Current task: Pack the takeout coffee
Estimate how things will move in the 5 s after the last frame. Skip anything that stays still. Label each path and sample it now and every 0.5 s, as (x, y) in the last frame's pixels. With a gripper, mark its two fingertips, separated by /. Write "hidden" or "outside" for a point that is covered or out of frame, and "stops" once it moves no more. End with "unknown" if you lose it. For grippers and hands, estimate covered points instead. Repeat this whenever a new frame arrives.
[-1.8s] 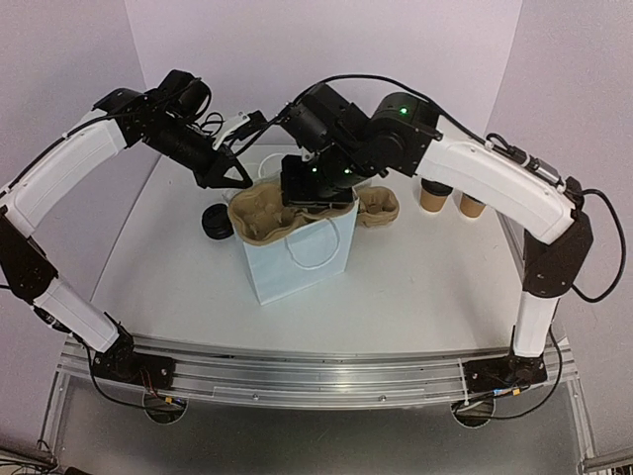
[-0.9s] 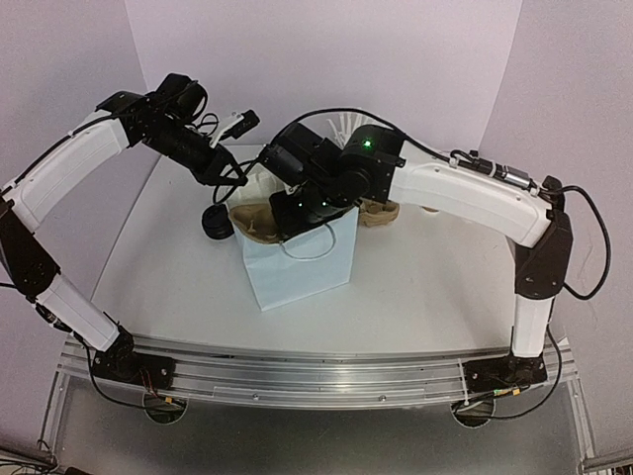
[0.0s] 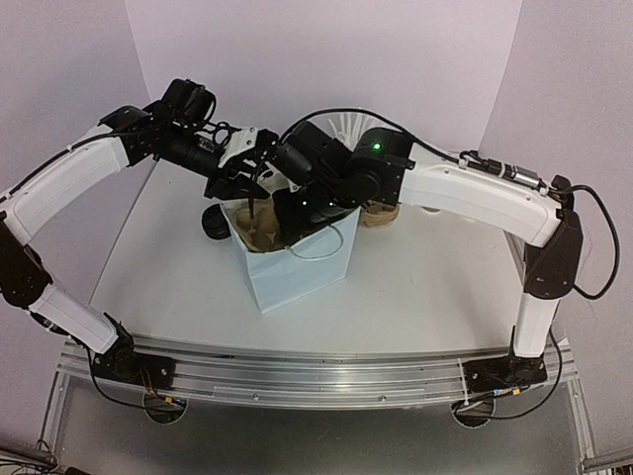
light blue paper bag: (291, 241) (298, 228) (297, 228) (294, 233) (291, 236) (292, 235) (294, 233) (292, 233) (292, 233) (286, 231) (279, 228)
brown cardboard cup carrier: (287, 221) (290, 219) (293, 221) (291, 222) (288, 221) (288, 223) (291, 226) (290, 227) (292, 233) (287, 238) (279, 241)
left gripper: (270, 194)/(268, 197) (271, 154)/(269, 158) (270, 157)/(268, 161) (265, 163)/(263, 167) stops
right gripper: (287, 233)/(295, 236) (294, 232)/(302, 235) (294, 233)/(302, 236) (290, 236)/(298, 239) (285, 236)/(293, 238) (285, 236)/(293, 238) (287, 236)/(295, 238) (286, 237)/(294, 238) (287, 239)/(295, 241) (289, 210)/(295, 212) (290, 169)/(295, 172)

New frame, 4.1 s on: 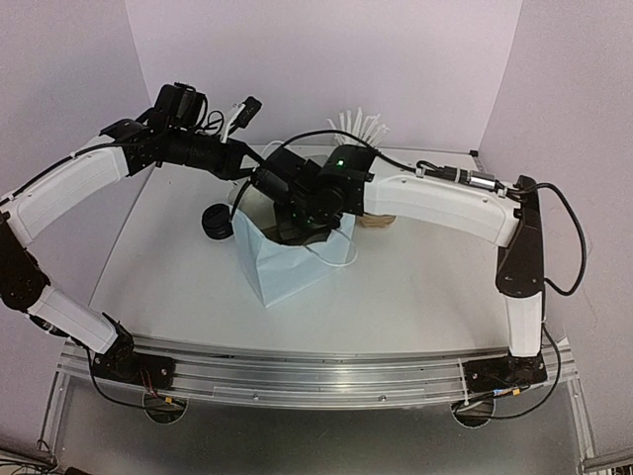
light blue paper bag: (292, 234) (284, 230) (277, 227) (269, 224) (263, 234) (254, 241) (254, 254) (246, 270) (250, 257) (253, 245) (255, 243)
brown cardboard cup carrier: (293, 236) (285, 239) (277, 242) (269, 245) (267, 257) (262, 261) (264, 258) (252, 267) (254, 256) (255, 246) (253, 244)
left gripper: (267, 164)/(265, 168) (266, 165)/(264, 169) (264, 165)/(262, 169) (263, 165)/(261, 169) (256, 180)/(254, 184) (250, 189)/(248, 193) (242, 220)/(240, 224) (231, 240)/(229, 243) (240, 220)/(238, 224) (248, 202)/(246, 206) (251, 200)/(249, 204)
right gripper: (288, 239)/(296, 241) (289, 199)/(295, 202) (290, 158)/(294, 162) (291, 118)/(294, 122) (312, 152)/(317, 156) (326, 185)/(332, 190) (318, 204)/(324, 209) (321, 237)/(327, 242) (281, 237)/(286, 242) (243, 237)/(247, 241) (239, 254)/(245, 257)

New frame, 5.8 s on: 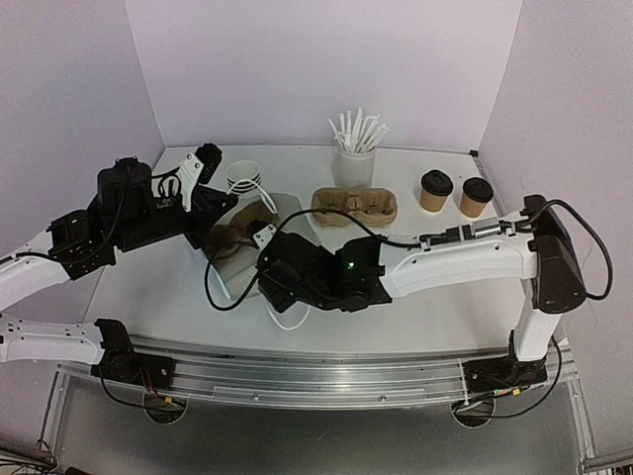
light blue paper bag: (259, 244) (259, 249) (256, 248) (257, 236) (258, 225) (265, 228) (273, 237) (275, 233) (277, 228) (279, 230) (272, 219)
brown cardboard cup carrier: (244, 229) (250, 235) (249, 232) (251, 221) (253, 212) (256, 218) (259, 228) (262, 226) (265, 222) (265, 222) (261, 216)
left gripper: (238, 198)/(236, 202) (244, 200)/(242, 204) (247, 201)/(245, 205) (249, 195)/(247, 199) (250, 190)/(249, 194) (252, 193)/(251, 197) (253, 201)/(252, 205) (251, 206)/(250, 210) (250, 206)/(249, 210) (250, 199)/(249, 203) (247, 192)/(246, 196)
right gripper: (255, 266)/(261, 269) (247, 258)/(253, 261) (240, 249)/(246, 252) (239, 233)/(245, 236) (240, 220)/(246, 223) (248, 222)/(254, 224) (255, 231)/(261, 233) (259, 231)/(264, 232) (260, 226)/(266, 226) (261, 226)/(267, 226) (256, 221)/(262, 222)

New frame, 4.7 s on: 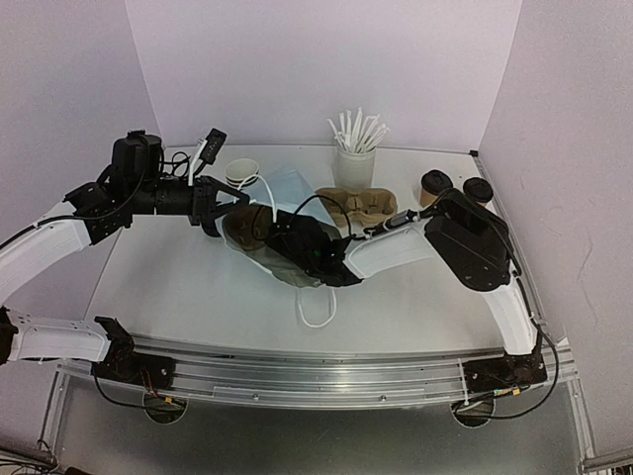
light blue paper bag: (279, 228) (269, 215) (253, 230) (255, 235) (255, 238) (254, 239) (255, 239) (256, 239) (257, 236) stops
brown cardboard cup carrier: (265, 221) (259, 214) (240, 218) (241, 223) (242, 227) (242, 230) (243, 229) (244, 229) (244, 226) (242, 223) (242, 222)
brown coffee cup with black lid: (435, 191) (435, 191) (435, 191) (435, 191) (435, 191) (435, 191) (435, 191) (435, 191) (438, 181) (394, 180) (309, 211)
left gripper: (250, 198)/(249, 202) (245, 189)/(244, 193) (240, 185)/(239, 189) (241, 194)/(239, 198) (241, 203)/(239, 207) (240, 207)/(239, 211) (241, 209)/(240, 213) (242, 209)/(241, 213) (243, 206)/(242, 210) (243, 201)/(241, 205) (243, 197)/(242, 201)
right gripper: (263, 224)/(269, 224) (252, 220)/(258, 222) (238, 269)/(242, 272) (336, 182)/(340, 185) (405, 153)/(439, 163) (423, 168)/(470, 177) (423, 178)/(461, 183) (423, 182)/(456, 185) (426, 171)/(458, 175) (387, 164)/(409, 186) (308, 192)/(320, 225)

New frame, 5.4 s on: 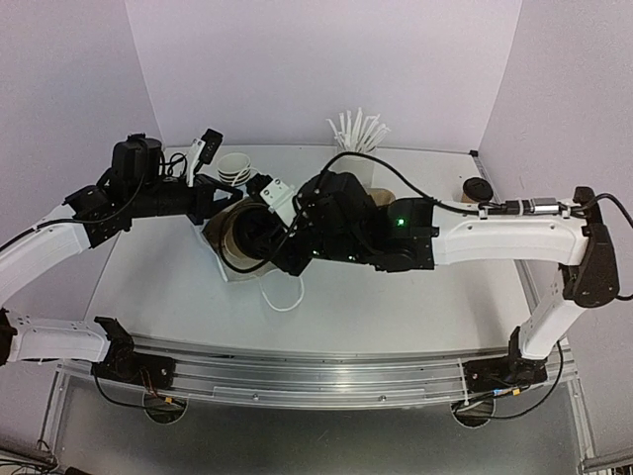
brown cardboard cup carrier: (242, 222) (245, 223) (247, 223) (249, 223) (251, 223) (250, 223) (248, 217) (248, 218) (247, 217) (246, 217) (255, 226)
brown coffee cup with black lid: (254, 234) (255, 231) (259, 228) (264, 226) (267, 224) (264, 220) (262, 216) (260, 216) (256, 215) (254, 215) (266, 223)
right gripper: (247, 220)/(261, 252) (244, 235)/(270, 223) (247, 235)/(274, 219) (251, 233)/(278, 218) (253, 232)/(281, 217) (251, 229)/(278, 213) (249, 224)/(276, 208) (248, 223)/(275, 208) (244, 222)/(271, 206) (242, 222)/(270, 206) (254, 231)/(281, 216)

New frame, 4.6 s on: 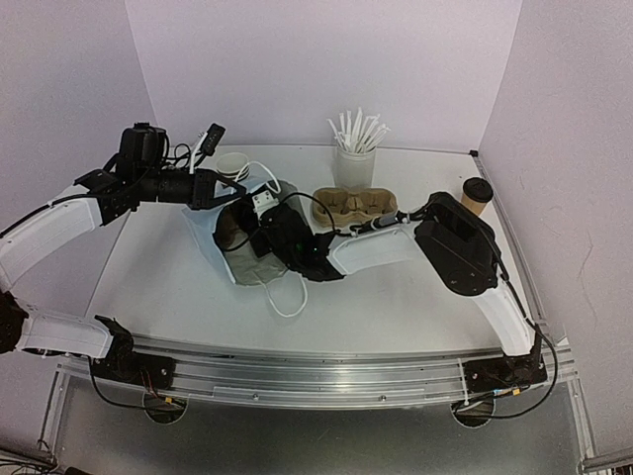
light blue paper bag: (251, 230) (260, 230) (265, 227) (264, 222) (263, 219) (270, 212) (274, 211) (279, 220) (280, 224) (282, 237) (226, 223)
brown cardboard cup carrier: (246, 218) (258, 230) (267, 239) (271, 240) (270, 235) hidden hidden hidden hidden hidden (231, 237)
brown coffee cup with black lid: (254, 215) (270, 225) (283, 236) (287, 240) hidden hidden hidden hidden hidden hidden (254, 238)
left gripper: (246, 189)/(245, 193) (249, 182)/(248, 186) (251, 181)/(250, 185) (251, 187)/(250, 191) (249, 193)/(248, 197) (244, 193)/(243, 197) (239, 190)/(238, 194) (230, 177)/(229, 181) (228, 181)/(228, 185) (228, 180)/(227, 184) (230, 169)/(228, 173)
right gripper: (242, 222)/(270, 206) (258, 234)/(285, 220) (270, 245)/(297, 231) (275, 247)/(303, 233) (279, 244)/(306, 230) (273, 244)/(303, 232) (269, 247)/(301, 236) (256, 242)/(287, 234) (243, 224)/(268, 216) (233, 206)/(256, 193) (228, 180)/(244, 166)

